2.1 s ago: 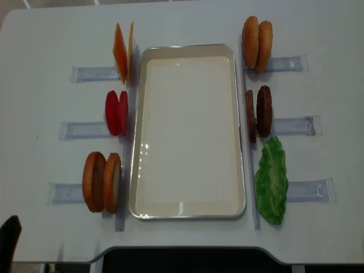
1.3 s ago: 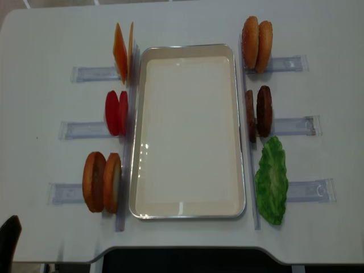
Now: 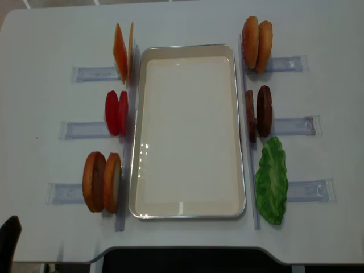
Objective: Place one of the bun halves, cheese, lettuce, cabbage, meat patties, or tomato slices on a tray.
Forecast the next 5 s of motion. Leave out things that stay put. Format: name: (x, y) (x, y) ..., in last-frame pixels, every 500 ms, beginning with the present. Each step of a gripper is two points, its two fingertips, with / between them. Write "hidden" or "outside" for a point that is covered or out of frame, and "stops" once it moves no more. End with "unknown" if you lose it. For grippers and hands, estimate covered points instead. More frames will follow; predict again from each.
black gripper: (16, 216)/(0, 219) (20, 203)/(0, 206) (24, 190)/(0, 194) (28, 167)/(0, 170) (32, 144)/(0, 146) (49, 142)/(11, 143) (79, 149)/(37, 150) (103, 164)/(62, 165) (119, 176)/(79, 175) (128, 179)/(88, 177) (135, 180)/(96, 177)

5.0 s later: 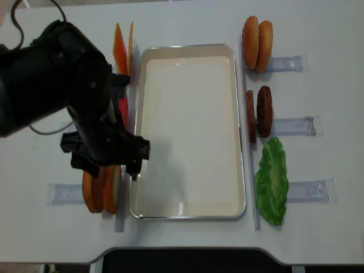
bun half with pale cut face: (112, 183) (112, 183) (112, 183) (111, 183) (111, 183) (111, 181) (112, 178) (119, 173) (154, 162) (188, 150) (195, 153)
black gripper: (135, 180)/(96, 177) (130, 184)/(97, 182) (125, 189)/(98, 186) (118, 189)/(101, 186) (113, 188)/(102, 185) (112, 186)/(101, 184) (111, 182)/(100, 180) (117, 177)/(105, 176) (150, 166)/(140, 167) (183, 156)/(174, 157) (189, 158)/(180, 160)

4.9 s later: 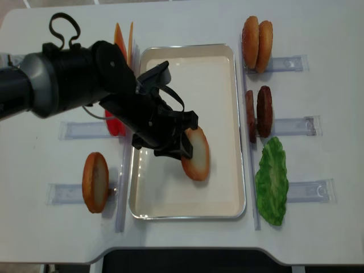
bun half with pale cut face: (195, 153) (193, 155) (188, 159) (182, 165) stops
black gripper: (190, 158)/(181, 160) (187, 159)/(178, 161) (181, 165)/(172, 168) (174, 163)/(155, 167) (157, 159)/(124, 160) (135, 148)/(98, 147) (107, 128)/(69, 127) (70, 110)/(29, 113) (52, 133)/(9, 137) (36, 185)/(0, 189) (37, 218)/(0, 221)

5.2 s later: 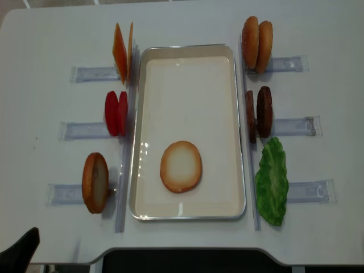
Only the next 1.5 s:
black gripper: (37, 229)/(0, 231) (31, 227)/(0, 229) stops

